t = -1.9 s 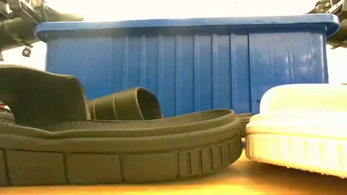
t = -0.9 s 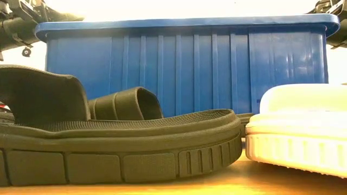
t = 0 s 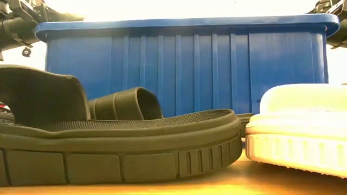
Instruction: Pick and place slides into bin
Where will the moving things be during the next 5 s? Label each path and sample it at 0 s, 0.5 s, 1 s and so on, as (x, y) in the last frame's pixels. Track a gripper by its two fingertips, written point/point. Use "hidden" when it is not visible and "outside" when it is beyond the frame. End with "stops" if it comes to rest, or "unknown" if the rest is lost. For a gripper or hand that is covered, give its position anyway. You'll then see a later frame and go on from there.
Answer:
left gripper: (84, 18)/(81, 25) (84, 18)/(81, 25) (84, 18)/(81, 25) (81, 35)/(54, 38) (73, 20)/(26, 22) outside outside outside outside outside outside
right gripper: (287, 21)/(292, 26) (287, 21)/(292, 26) (277, 14)/(282, 19) (305, 19)/(325, 24) outside outside outside outside (311, 41)/(337, 49) (306, 65)/(333, 68) (304, 71)/(329, 74)

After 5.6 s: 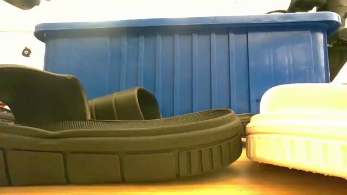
right gripper: (301, 79)/(325, 81) (299, 72)/(316, 73) (298, 60)/(314, 61) (292, 53)/(314, 54) (286, 64)/(312, 66) (282, 81)/(310, 82) (284, 89)/(310, 91) (286, 96)/(311, 98) (288, 101)/(312, 102) (290, 102)/(312, 104) (292, 105)/(312, 106)

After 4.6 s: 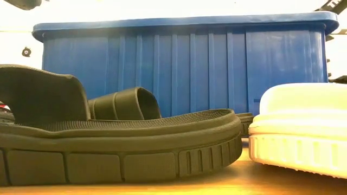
right gripper: (290, 103)/(312, 104) (293, 105)/(312, 107) (293, 106)/(309, 107) (293, 106)/(306, 107) (293, 105)/(303, 106) (293, 99)/(301, 101) (292, 89)/(300, 90) (291, 78)/(299, 79) (289, 67)/(298, 68) (287, 56)/(296, 57) (287, 43)/(295, 44)

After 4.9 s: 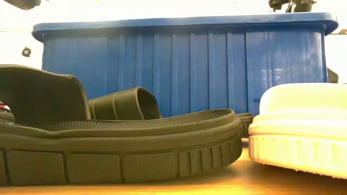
right gripper: (287, 46)/(296, 47) (285, 35)/(293, 36) (271, 30)/(279, 31) (259, 32)/(268, 33) (247, 35)/(255, 36) (236, 49)/(244, 50) (228, 65)/(236, 66) (224, 73)/(232, 74) (220, 81)/(229, 82) (217, 89)/(225, 90) (217, 89)/(225, 90)

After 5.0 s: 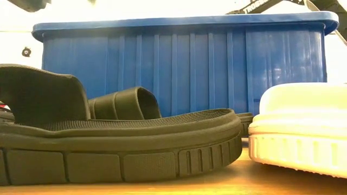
right gripper: (217, 89)/(225, 90) (217, 89)/(225, 90) (215, 87)/(226, 88) (209, 82)/(228, 83) (207, 83)/(229, 84) (210, 91)/(231, 92) (211, 95)/(233, 96) (211, 84)/(233, 85) (214, 84)/(236, 85) (217, 95)/(239, 96) (217, 95)/(239, 96)

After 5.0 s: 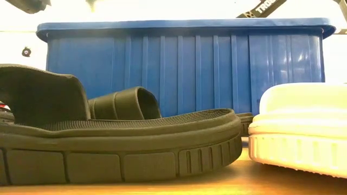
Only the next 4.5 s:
left gripper: (94, 12)/(92, 12) (94, 12)/(92, 12) (95, 13)/(92, 13) (96, 14)/(93, 14) (98, 15)/(94, 15) (100, 16)/(95, 16) (104, 22)/(98, 22) (106, 26)/(100, 26) stops
right gripper: (217, 95)/(239, 96) (217, 95)/(239, 96) (217, 79)/(239, 80) (214, 42)/(231, 46) (215, 13)/(226, 17) outside outside outside outside outside

